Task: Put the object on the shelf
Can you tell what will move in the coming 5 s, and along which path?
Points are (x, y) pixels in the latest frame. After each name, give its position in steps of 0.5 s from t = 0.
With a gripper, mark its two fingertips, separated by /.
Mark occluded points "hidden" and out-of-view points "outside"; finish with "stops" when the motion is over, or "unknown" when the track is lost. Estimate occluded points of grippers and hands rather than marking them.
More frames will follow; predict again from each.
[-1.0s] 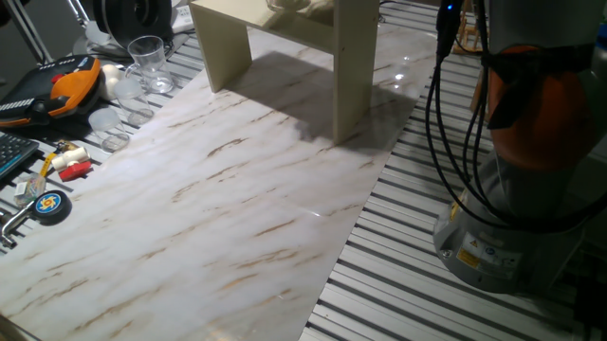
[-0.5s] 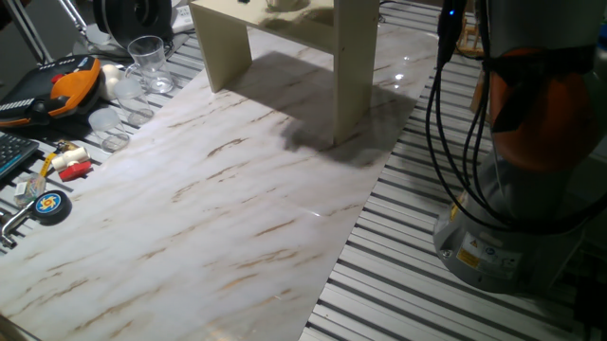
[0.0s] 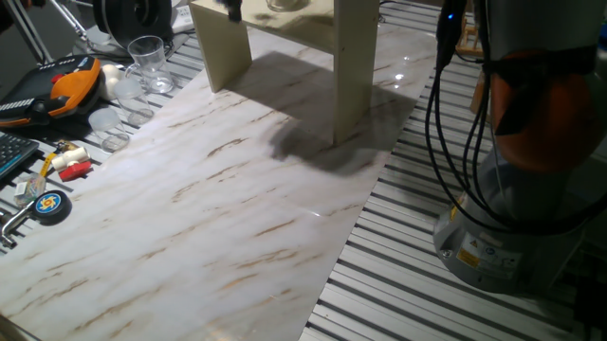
gripper: (232, 28)/(232, 28) (228, 55)/(228, 55) (227, 76)/(227, 76) (232, 91)/(232, 91) (241, 90)/(241, 90) (243, 89)/(243, 89) (244, 89)/(244, 89) (245, 87)/(245, 87) stops

